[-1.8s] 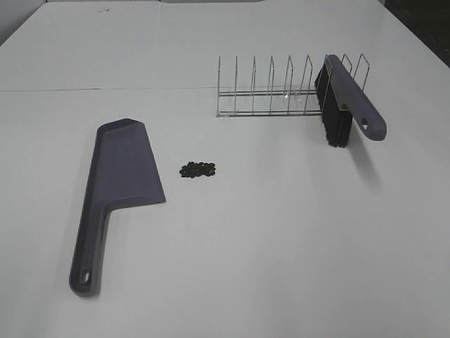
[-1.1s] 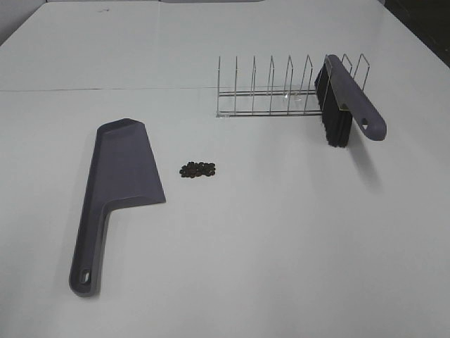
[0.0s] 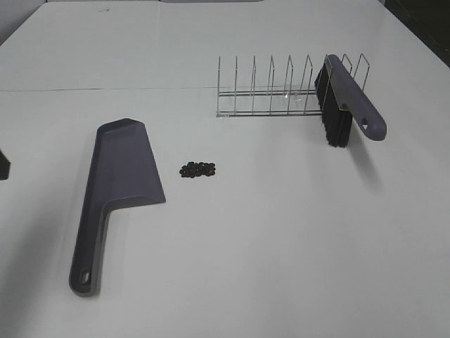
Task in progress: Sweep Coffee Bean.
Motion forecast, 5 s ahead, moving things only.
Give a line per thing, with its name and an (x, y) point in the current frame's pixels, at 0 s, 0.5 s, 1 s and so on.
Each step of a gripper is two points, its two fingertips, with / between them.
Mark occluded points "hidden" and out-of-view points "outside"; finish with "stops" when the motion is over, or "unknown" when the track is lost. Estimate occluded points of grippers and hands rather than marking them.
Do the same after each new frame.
gray-purple dustpan: (115, 189) (115, 189) (115, 189) (122, 190) stops
gray-purple brush with black bristles: (347, 101) (347, 101) (347, 101) (347, 101) (347, 101) (347, 101) (347, 101) (347, 101) (351, 102) (360, 97) (380, 59)
left gripper: outside outside (74, 234)/(129, 230) (80, 230)/(115, 231) (79, 227)/(107, 230) (76, 228)/(104, 232) stops
right gripper: outside outside outside outside outside outside (349, 54)/(399, 49) (327, 67)/(372, 62) (332, 85)/(364, 80) (342, 93)/(363, 88) (364, 49)/(388, 44)

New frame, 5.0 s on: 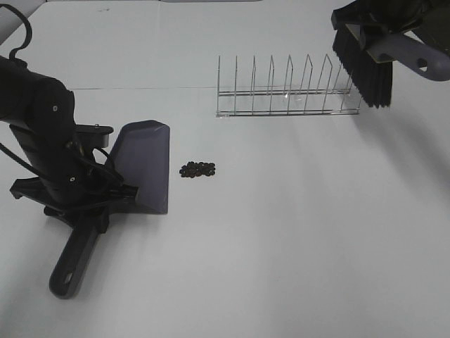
gray-purple dustpan: (122, 192) (120, 195) (116, 199) (111, 203) (111, 203) (111, 203) (110, 202) (101, 200) (95, 199) stops
gray-purple brush with black bristles: (380, 59) (385, 103) (330, 137) (272, 167) (234, 161) (196, 155) (179, 147) (295, 130) (382, 123) (381, 132) (358, 106)
left gripper: (75, 229)/(103, 232) (71, 230)/(98, 235) (65, 233)/(91, 240) (58, 237)/(84, 244) (58, 237)/(84, 244) (58, 237)/(84, 244) (57, 237)/(84, 244) (50, 237)/(78, 243) (44, 237)/(74, 242) stops
right gripper: (364, 49)/(388, 44) (366, 94)/(392, 87) (308, 130)/(333, 123) (248, 162)/(272, 154) (212, 152)/(234, 143) (176, 141)/(196, 131) (161, 131)/(179, 120) (279, 118)/(301, 109) (366, 114)/(391, 106) (366, 124)/(390, 116) (343, 96)/(366, 90)

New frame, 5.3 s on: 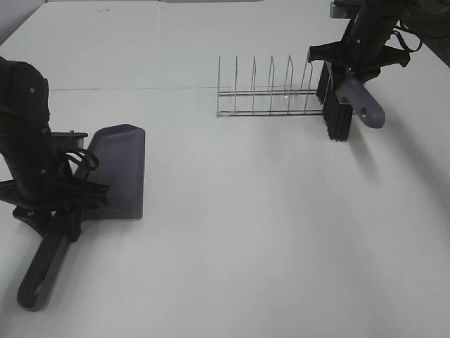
gray-purple dustpan: (95, 199) (95, 199) (95, 199) (99, 189) (103, 180) (104, 176) (106, 173) (106, 171) (103, 171) stops
gray-purple brush with black bristles: (346, 99) (344, 95) (349, 99) (355, 103) (361, 107) stops
left gripper: (44, 237)/(74, 242) (44, 237)/(74, 242) (44, 237)/(74, 242) (50, 227)/(79, 231) (56, 217)/(84, 220) (47, 225)/(85, 228) (37, 233)/(86, 236) (25, 240)/(73, 243) (10, 243)/(30, 247) (0, 245)/(1, 249) outside
right gripper: (335, 89)/(356, 84) (332, 85)/(354, 82) (335, 87)/(357, 82) (337, 56)/(370, 56) (339, 26)/(383, 30) outside outside outside outside outside outside

